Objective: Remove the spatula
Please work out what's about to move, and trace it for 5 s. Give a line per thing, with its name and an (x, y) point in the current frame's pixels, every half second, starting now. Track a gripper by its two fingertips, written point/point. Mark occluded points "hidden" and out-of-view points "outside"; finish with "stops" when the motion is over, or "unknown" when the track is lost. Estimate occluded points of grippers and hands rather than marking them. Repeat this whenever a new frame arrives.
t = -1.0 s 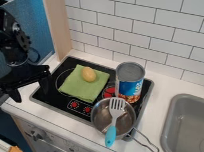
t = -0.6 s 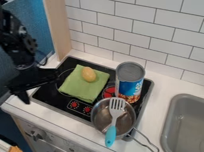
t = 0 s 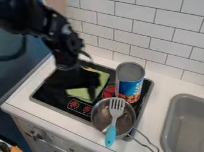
grey spatula with blue handle: (114, 121) (114, 121) (114, 121) (114, 121) (114, 121) (112, 117) (110, 104) (75, 97) (51, 96) (50, 96) (51, 99)
black robot gripper: (58, 104)/(92, 100) (87, 114)/(117, 114) (95, 117)/(124, 119) (99, 124)/(125, 126) (100, 129)/(124, 130) (107, 122)/(116, 122) (105, 109)/(114, 110) (73, 104)/(81, 101) (52, 105)/(58, 98) (50, 104)/(56, 96) (52, 106)/(57, 98)

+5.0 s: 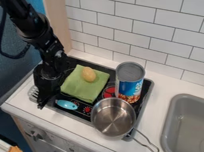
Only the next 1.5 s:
black robot gripper: (52, 106)/(57, 98) (48, 108)/(57, 93) (47, 103)/(63, 89) (52, 94)/(76, 86)

